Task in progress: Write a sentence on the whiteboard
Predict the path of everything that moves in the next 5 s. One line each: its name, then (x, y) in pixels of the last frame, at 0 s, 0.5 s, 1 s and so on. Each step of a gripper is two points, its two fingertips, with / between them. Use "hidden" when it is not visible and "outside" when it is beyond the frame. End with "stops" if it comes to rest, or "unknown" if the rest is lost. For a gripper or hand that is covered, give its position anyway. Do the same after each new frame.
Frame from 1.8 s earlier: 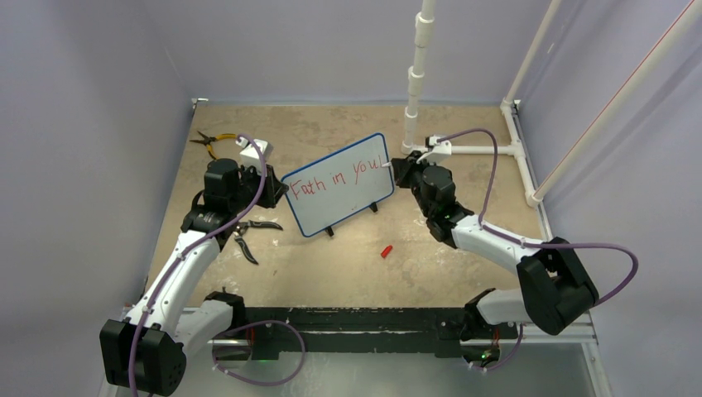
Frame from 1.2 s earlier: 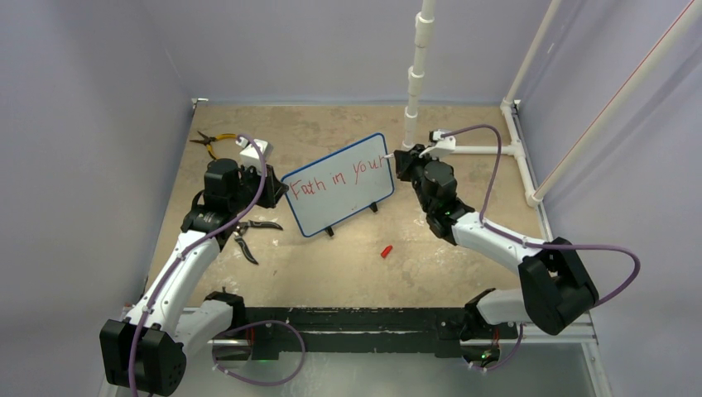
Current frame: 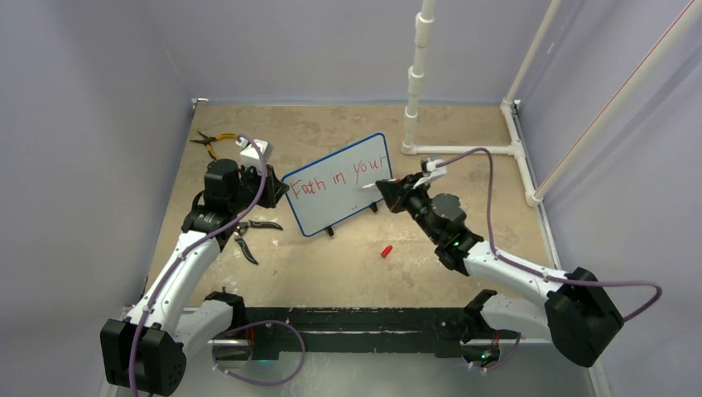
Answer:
red whiteboard marker: (382, 183) (334, 211) stops
robot's right gripper: (378, 181)/(379, 180) (330, 209)/(331, 208) (327, 201)/(328, 201) (328, 202)/(329, 201) (326, 206)/(328, 206) (327, 210)/(328, 209) (329, 204)/(331, 204) (330, 204)/(332, 204) (329, 212)/(330, 212) (326, 219)/(327, 219) (328, 206)/(330, 206)

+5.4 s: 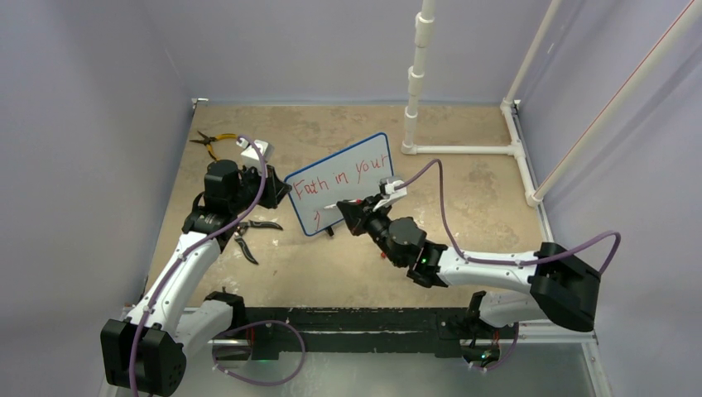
robot's right gripper: (340, 201)/(341, 200) (350, 196)/(351, 195) (355, 192)/(357, 191) (341, 198)/(342, 197) (333, 201)/(334, 201) (331, 202)/(333, 201) (331, 207)/(332, 206) (336, 204)/(337, 203) stops

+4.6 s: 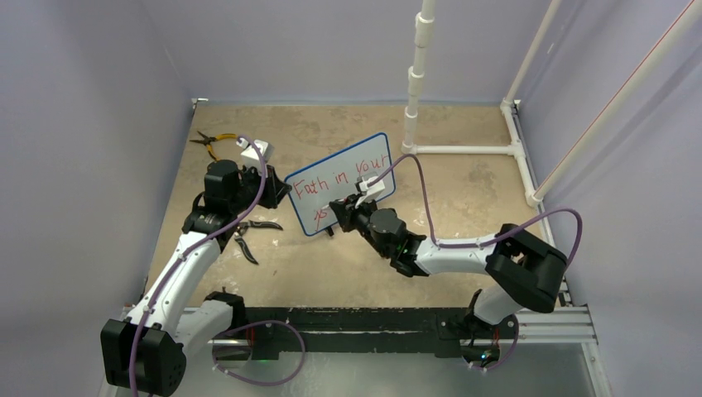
red whiteboard marker: (335, 204) (337, 204) (338, 204) (339, 203) (339, 205) (339, 206) (341, 204) (343, 200) (343, 198) (346, 199) (353, 195)
robot's right gripper: (332, 201)/(333, 200) (335, 201)/(336, 201) (336, 201)/(338, 200) (337, 200)/(339, 200) (337, 202)/(339, 201) (338, 204)/(340, 203) (340, 202)/(342, 202) (342, 196)/(344, 195) (342, 195)/(344, 194) (344, 198)/(346, 197) (350, 191)/(352, 191)

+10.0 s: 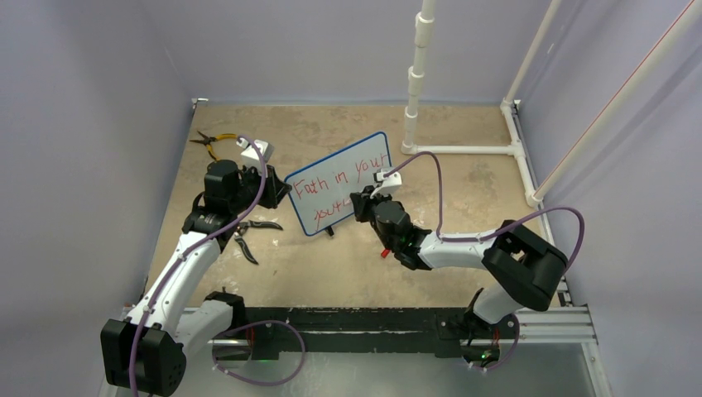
red whiteboard marker: (354, 195) (354, 192) (357, 191) (360, 193) (362, 194) (363, 192) stops
robot's right gripper: (353, 192)/(355, 192) (354, 189)/(355, 189) (357, 187)/(358, 187) (357, 187)/(359, 187) (360, 192)/(362, 192) (363, 189)/(364, 189) (365, 187)/(367, 187) stops

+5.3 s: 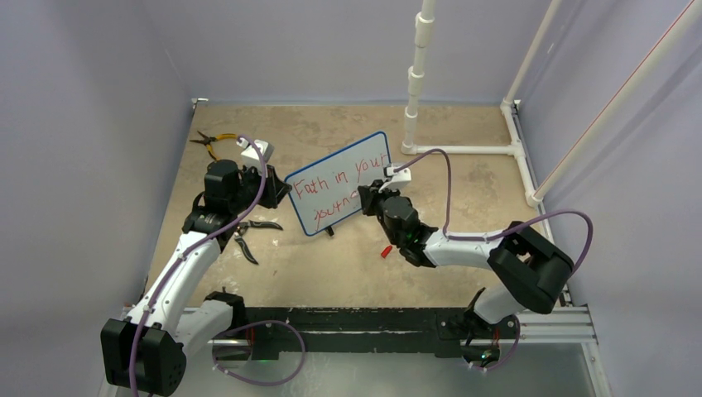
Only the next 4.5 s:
red whiteboard marker: (362, 189) (363, 191) (370, 189) (372, 184) stops
robot's right gripper: (361, 185)/(363, 185) (362, 188)/(364, 188) (368, 185)/(369, 185) (371, 181)/(372, 181) (369, 181)/(371, 180) (369, 182)/(371, 182) (371, 183)/(372, 182) (376, 176)/(377, 176) (375, 177)/(376, 177) (371, 180)/(372, 180)

